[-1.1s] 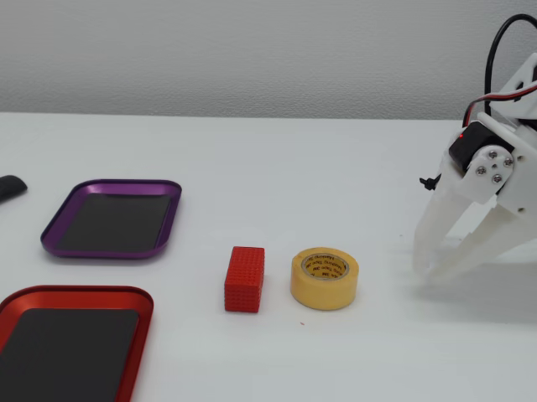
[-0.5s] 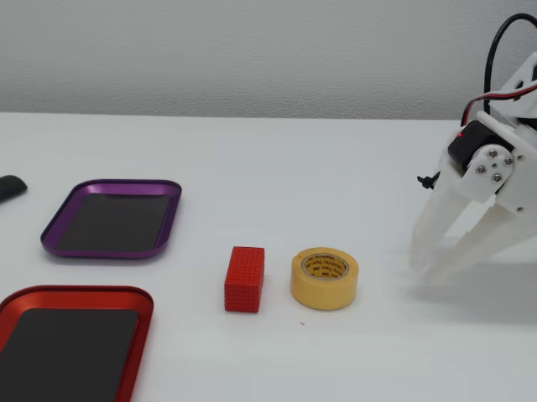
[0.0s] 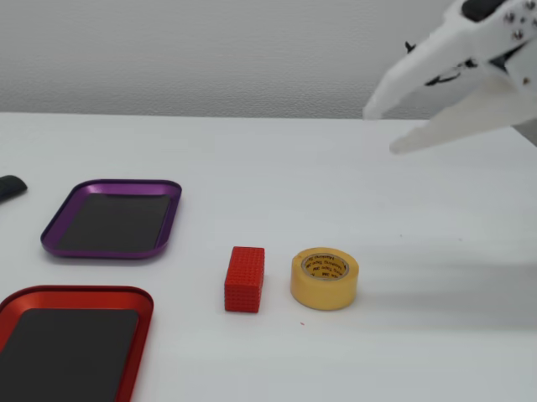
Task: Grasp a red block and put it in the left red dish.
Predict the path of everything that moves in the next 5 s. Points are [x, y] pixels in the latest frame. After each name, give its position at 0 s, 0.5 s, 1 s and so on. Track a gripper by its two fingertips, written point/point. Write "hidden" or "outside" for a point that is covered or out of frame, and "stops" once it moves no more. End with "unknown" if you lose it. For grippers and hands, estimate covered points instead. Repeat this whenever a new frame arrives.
red block: [244, 279] [244, 279] [244, 279] [244, 279] [244, 279] [249, 279] [249, 279] [163, 283] [79, 338] [40, 364] [22, 372]
yellow masking tape roll: [325, 278] [325, 278] [325, 278] [326, 278] [333, 277] [341, 276] [350, 276] stops
white robot gripper: [368, 116]/[393, 149] [252, 203]/[336, 222] [197, 260]/[297, 273] [170, 256]/[269, 278] [182, 263]/[275, 284] [201, 270]/[282, 287] [220, 276]/[273, 284] [122, 279]/[193, 286] [32, 338]/[110, 340] [4, 362]/[75, 365] [1, 303]/[84, 324]

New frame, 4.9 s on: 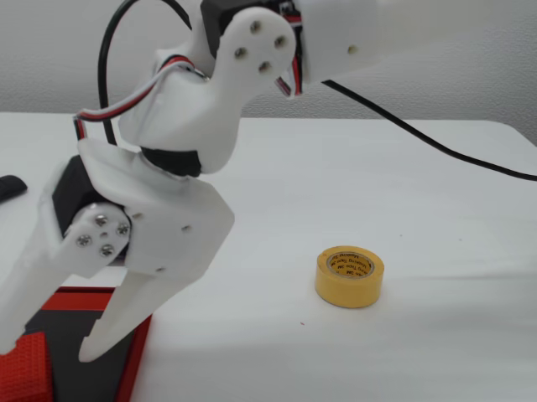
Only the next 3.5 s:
white robot gripper: [1, 349]/[85, 358] [12, 134]/[110, 198] [104, 27]/[257, 106] [297, 97]/[411, 155] [348, 204]/[430, 260] [374, 236]/[427, 278] [417, 268]/[430, 281] [420, 269]/[430, 281]

